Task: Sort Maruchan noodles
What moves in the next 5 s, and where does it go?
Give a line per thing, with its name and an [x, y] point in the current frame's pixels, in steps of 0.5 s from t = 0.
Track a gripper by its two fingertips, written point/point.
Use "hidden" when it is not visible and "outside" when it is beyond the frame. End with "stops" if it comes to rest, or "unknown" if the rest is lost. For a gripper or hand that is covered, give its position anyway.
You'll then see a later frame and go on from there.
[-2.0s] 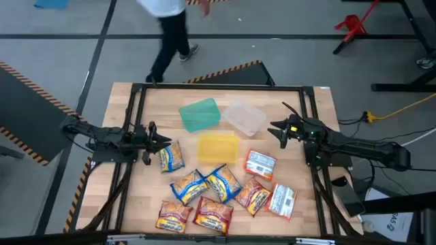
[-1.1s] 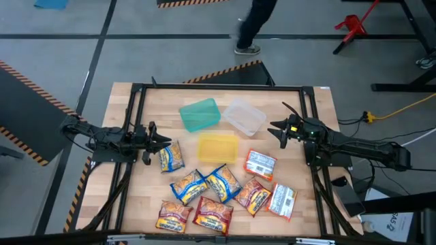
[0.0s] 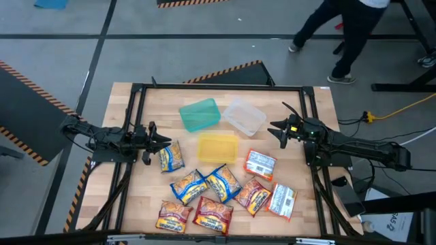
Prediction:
robot's left gripper: [172, 140]/[171, 144] [172, 140]/[171, 144] [172, 140]/[171, 144] [170, 138]/[170, 141] [166, 126]/[165, 128] [166, 127]/[165, 129] [166, 127]/[166, 130] stops
robot's right gripper: [267, 129]/[270, 124] [267, 129]/[270, 124] [267, 129]/[270, 124] [267, 130]/[269, 125] [269, 144]/[267, 139] [276, 150]/[279, 140] [271, 164]/[272, 149] [268, 171]/[270, 156] [270, 173]/[272, 160] [271, 169]/[272, 164] [271, 165]/[271, 164]

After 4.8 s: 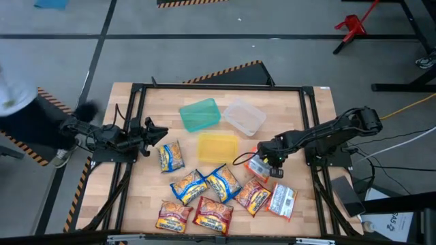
robot's right gripper: [271, 165]/[271, 165] [272, 164]/[272, 164] [272, 159]/[272, 159] [270, 153]/[270, 152] [262, 161]/[266, 146] [261, 166]/[265, 153] [261, 161]/[263, 153] [262, 160]/[264, 154] [262, 159]/[264, 154] [261, 156]/[261, 154] [256, 167]/[258, 155]

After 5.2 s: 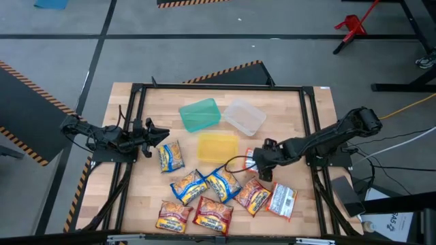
orange noodle packet: [260, 161] [260, 161] [261, 160] [262, 160] [262, 160] [261, 161] [263, 155] [263, 153] [263, 153] [261, 154] [260, 156]
robot's right gripper: [258, 168]/[260, 155] [261, 165]/[263, 158] [263, 161]/[263, 161] [261, 159]/[261, 159] [252, 159]/[253, 155] [251, 169]/[257, 156] [259, 160]/[263, 152] [260, 156]/[263, 152] [261, 155]/[261, 154] [257, 158]/[257, 158] [253, 158]/[253, 158]

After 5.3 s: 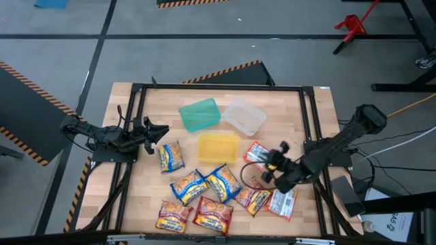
robot's right gripper: [260, 155]/[262, 152] [260, 161]/[268, 150] [258, 160]/[266, 151] [262, 155]/[264, 153] [262, 154]/[262, 154] [261, 154]/[261, 154] [260, 155]/[261, 153] [251, 159]/[259, 149] [255, 152]/[258, 149] [255, 152]/[255, 152] [252, 150]/[252, 150]

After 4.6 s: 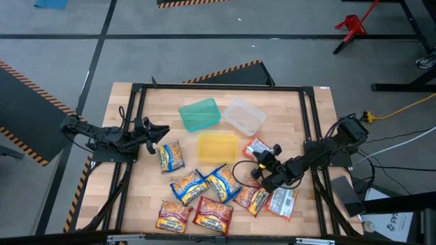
orange noodle packet: [259, 152] [256, 155] [254, 157] [252, 157] [251, 157] [251, 155] [250, 156] [252, 158] [257, 151] [257, 136] [249, 117]
robot's right gripper: [253, 153]/[253, 153] [251, 149]/[251, 149] [260, 162]/[265, 157] [263, 167]/[268, 151] [261, 167]/[266, 153] [264, 159]/[264, 158] [264, 162]/[264, 162] [264, 160]/[264, 160] [264, 148]/[264, 148] [261, 132]/[261, 132] [247, 103]/[247, 103]

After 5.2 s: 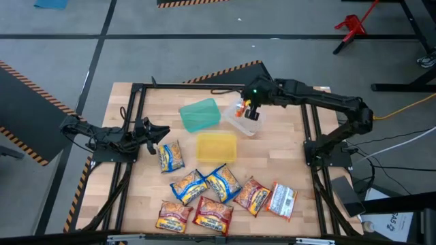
orange noodle packet: [245, 109] [243, 111] [241, 113] stops
robot's right gripper: [246, 98]/[246, 98] [241, 102]/[241, 102] [246, 107]/[246, 107] [254, 114]/[256, 109] [246, 111]/[249, 104] [247, 140]/[247, 134] [258, 172]/[261, 164] [254, 188]/[259, 174] [255, 194]/[257, 185] [255, 186]/[255, 186] [255, 176]/[255, 176]

